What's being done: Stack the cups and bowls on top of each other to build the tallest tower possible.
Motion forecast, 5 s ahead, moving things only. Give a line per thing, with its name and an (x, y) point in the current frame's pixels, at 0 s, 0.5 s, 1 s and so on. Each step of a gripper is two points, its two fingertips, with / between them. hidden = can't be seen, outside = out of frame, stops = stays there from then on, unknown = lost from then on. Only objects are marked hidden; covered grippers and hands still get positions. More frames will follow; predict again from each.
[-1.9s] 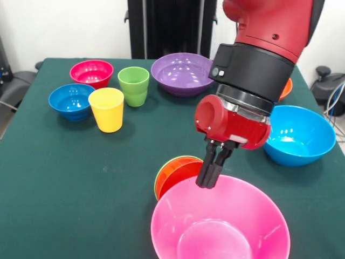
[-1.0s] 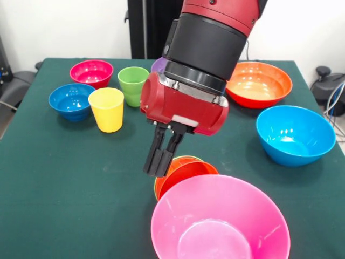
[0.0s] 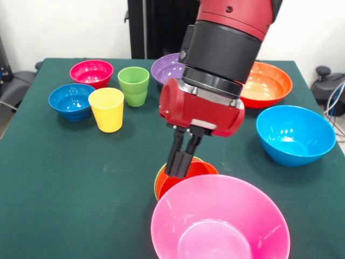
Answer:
small orange bowl: (187, 184) (187, 184) (187, 184) (187, 184) (187, 184) (187, 184) (187, 184) (185, 180) (183, 171) (176, 154) (167, 153)
light green bowl: (183, 184) (183, 184) (183, 184) (183, 184) (183, 184) (183, 184) (182, 184) (180, 180) (178, 173) (173, 164) (167, 164)
gripper: (186, 179)/(186, 179) (202, 180)/(202, 180) (205, 184)/(205, 184) (204, 191)/(204, 191) (202, 188)/(202, 188) (199, 183)/(199, 183) (198, 180)/(198, 180) (193, 176)/(193, 176) (187, 169)/(187, 169) (184, 163)/(184, 163) (182, 160)/(182, 160)

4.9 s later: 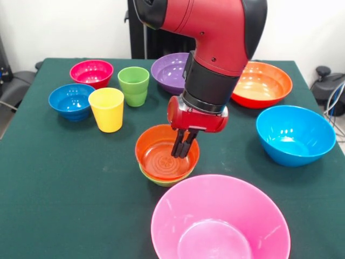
gripper: (183, 161)/(183, 161) (179, 151)/(179, 151) (174, 124)/(174, 124) (162, 117)/(162, 117) (150, 122)/(150, 122) (147, 126)/(147, 126) (150, 127)/(150, 127) (162, 125)/(162, 125) (170, 129)/(170, 129) (165, 133)/(165, 133) (160, 132)/(160, 132)

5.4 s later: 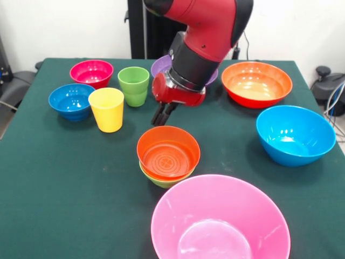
gripper: (159, 128)/(159, 128) (159, 124)/(159, 124) (159, 122)/(159, 122) (159, 126)/(159, 126) (158, 132)/(158, 132) (156, 135)/(156, 135) (154, 134)/(154, 134) (155, 129)/(155, 129) (155, 131)/(155, 131) (155, 136)/(155, 136) (155, 141)/(155, 141)

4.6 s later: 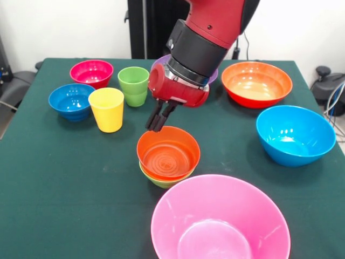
small orange bowl: (168, 153) (168, 153) (168, 153) (168, 153) (168, 153) (168, 153) (167, 154) (158, 150) (147, 146) (143, 138) (118, 133)
light green bowl: (167, 165) (167, 165) (167, 165) (167, 165) (167, 165) (167, 165) (167, 165) (161, 164) (151, 162) (139, 155) (115, 148)
gripper: (155, 135)/(155, 135) (155, 140)/(155, 140) (155, 144)/(155, 144) (154, 144)/(154, 144) (154, 144)/(154, 144) (152, 144)/(152, 144) (148, 145)/(148, 145) (145, 148)/(145, 148) (145, 150)/(145, 150) (147, 146)/(147, 146) (143, 120)/(143, 120)

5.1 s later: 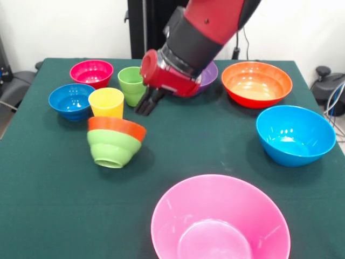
small orange bowl: (116, 133) (87, 132) (90, 132) (102, 132) (122, 134) (125, 134) (113, 133) (104, 132) (105, 132) (111, 132) (115, 133)
light green bowl: (113, 147) (90, 148) (93, 148) (103, 148) (118, 148) (120, 149) (111, 148) (104, 147) (104, 147) (110, 148) (112, 148)
gripper: (143, 120)/(143, 120) (139, 108)/(139, 108) (111, 118)/(111, 118) (69, 130)/(69, 130) (70, 127)/(70, 127) (113, 123)/(113, 123) (145, 124)/(145, 124) (153, 122)/(153, 122) (139, 112)/(139, 112) (136, 108)/(136, 108) (136, 119)/(136, 119)

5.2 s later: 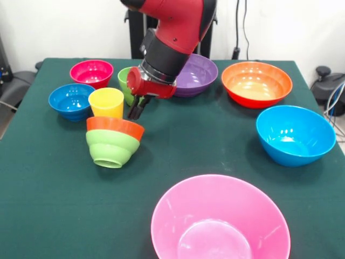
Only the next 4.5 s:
small orange bowl: (114, 133) (113, 133) (111, 132) (114, 132) (115, 132) (112, 132) (110, 132) (112, 132) (119, 133) (127, 136)
light green bowl: (112, 148) (111, 147) (111, 147) (113, 147) (115, 147) (114, 148) (112, 148) (113, 148) (117, 148) (119, 148)
yellow cup: (107, 110) (102, 110) (85, 117) (77, 121) stops
gripper: (133, 124)/(133, 124) (125, 127)/(125, 127) (105, 127)/(105, 127) (97, 129)/(97, 129) (94, 131)/(94, 131) (91, 131)/(91, 131) (100, 134)/(100, 134) (116, 141)/(116, 141) (126, 146)/(126, 146) (131, 149)/(131, 149)

